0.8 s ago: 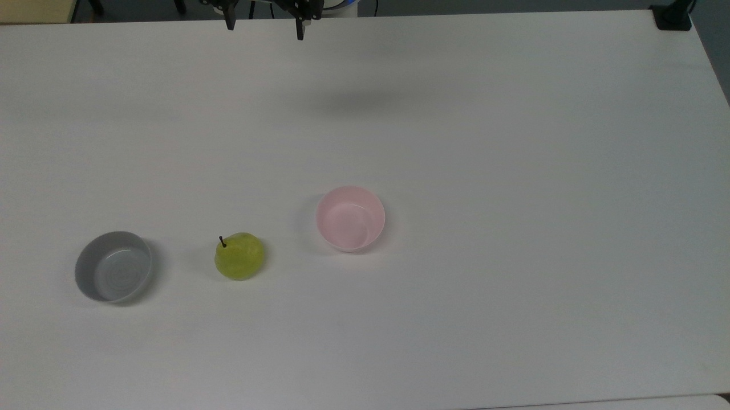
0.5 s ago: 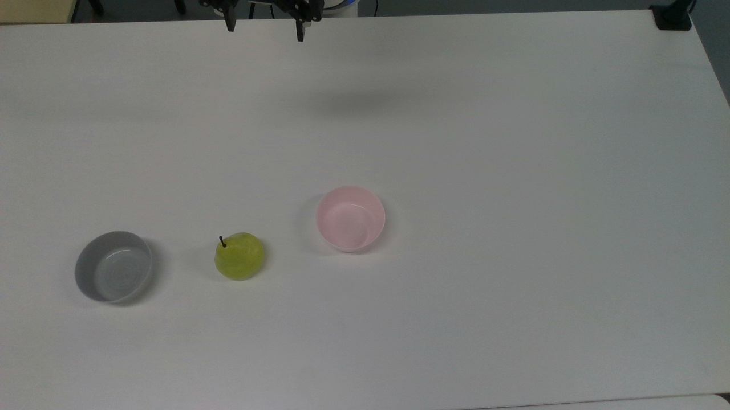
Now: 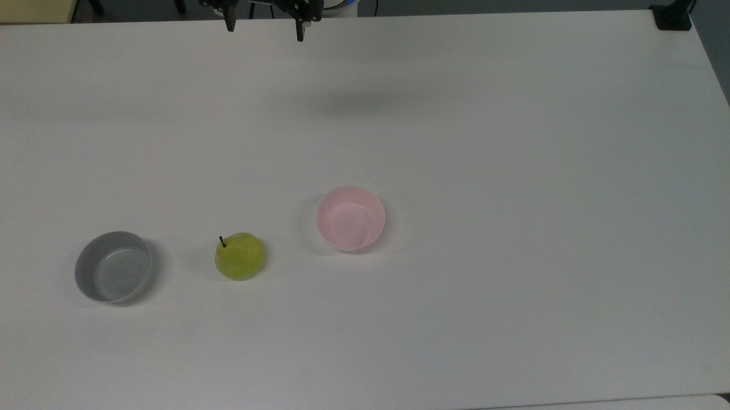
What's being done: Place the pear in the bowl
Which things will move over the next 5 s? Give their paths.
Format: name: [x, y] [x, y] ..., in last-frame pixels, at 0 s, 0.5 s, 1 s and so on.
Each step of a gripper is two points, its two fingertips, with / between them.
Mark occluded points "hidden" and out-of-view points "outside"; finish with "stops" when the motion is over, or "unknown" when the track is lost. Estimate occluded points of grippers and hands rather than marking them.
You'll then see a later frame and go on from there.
green pear: [240, 256] [240, 256] [240, 256] [240, 256] [240, 256] [240, 256] [240, 256] [237, 257] [227, 252] [222, 220] [272, 199]
gripper: [236, 28]/[298, 37] [229, 47]/[293, 52] [215, 103]/[278, 107] [218, 176]/[277, 180] [218, 227]/[274, 231] [211, 243]/[266, 249] [214, 253]/[266, 259] [214, 258]/[258, 263] [208, 258]/[253, 264] [191, 217]/[241, 226] [253, 198]/[302, 206]

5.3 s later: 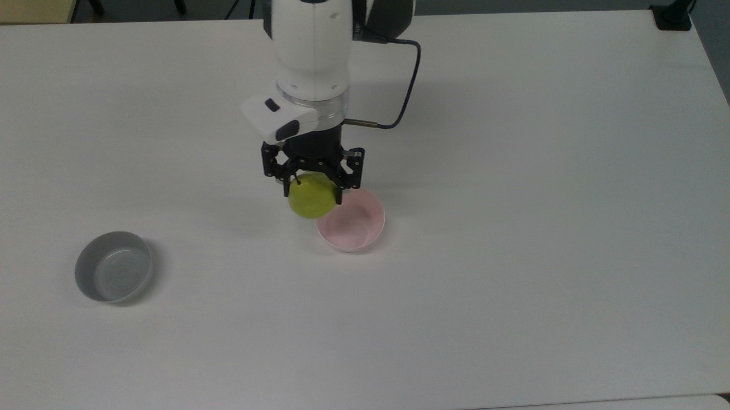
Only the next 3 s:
green pear: [313, 195] [338, 199] [344, 209] [348, 214] stops
gripper: [288, 194]/[334, 201] [316, 200]/[362, 205] [322, 211]/[367, 216] [327, 216]/[370, 220] [329, 220]/[374, 224] [327, 220]/[375, 224] [304, 171]/[360, 179]

